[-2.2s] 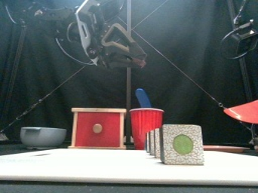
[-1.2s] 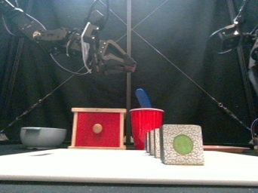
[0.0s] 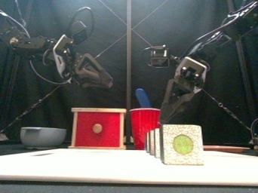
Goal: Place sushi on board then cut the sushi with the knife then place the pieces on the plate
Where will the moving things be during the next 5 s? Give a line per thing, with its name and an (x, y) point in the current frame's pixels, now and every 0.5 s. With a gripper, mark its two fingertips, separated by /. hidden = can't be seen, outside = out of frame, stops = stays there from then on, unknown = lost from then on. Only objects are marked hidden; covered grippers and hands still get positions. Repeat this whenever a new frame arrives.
sushi piece with red center: (158, 142) (161, 135) (165, 127) (173, 125) (181, 126) hidden hidden hidden hidden hidden hidden
sushi piece with green center: (163, 143) (163, 143) (163, 143) (163, 143) (163, 143) (163, 143) (163, 143) (163, 143) (163, 143) (166, 140) (180, 124)
robot's left gripper: (104, 79)/(104, 71) (103, 80)/(103, 71) (103, 81)/(102, 72) (103, 81)/(102, 72) (103, 81)/(102, 73) (103, 81)/(102, 73) (103, 81)/(102, 73) (103, 81)/(102, 73) (101, 83)/(101, 75) stops
robot's right gripper: (163, 105)/(163, 113) (157, 119)/(156, 126) (156, 125)/(157, 129) (179, 108)/(180, 112) (176, 126)/(181, 128) (172, 135)/(180, 137) (168, 108)/(172, 112) (170, 96)/(166, 104) (166, 110)/(161, 118) (163, 120)/(160, 124) (180, 108)/(180, 113)

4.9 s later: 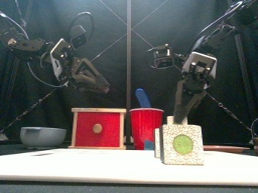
sushi piece with green center: (177, 125) (190, 120) hidden hidden hidden hidden hidden hidden hidden hidden hidden
sushi piece with red center: (171, 143) (171, 143) (171, 143) (171, 143) (171, 143) (171, 143) (171, 143) (177, 130) (184, 116) (190, 121) (196, 130)
robot's right gripper: (175, 110)/(174, 115) (187, 112)/(191, 114) (185, 133)/(191, 134) (182, 124)/(189, 126) (179, 100)/(176, 106) (173, 87)/(168, 101) (169, 98)/(165, 113) (168, 120)/(164, 128) (178, 104)/(177, 111) (192, 110)/(197, 114) (198, 128)/(204, 130)

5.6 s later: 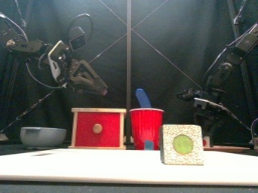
sushi piece with green center: (181, 145) (181, 145) (181, 145) (184, 144) (189, 144) (195, 143) (194, 112) (208, 122) (216, 134) (217, 139) (218, 143)
robot's right gripper: (196, 132)/(205, 134) (182, 101)/(184, 108) (187, 74)/(180, 93) (179, 74)/(169, 98) (181, 109)/(171, 125) (192, 112)/(184, 121) (197, 106)/(199, 111) (206, 116)/(212, 118) (210, 133)/(217, 133) (210, 133)/(218, 134) (192, 103)/(198, 107)

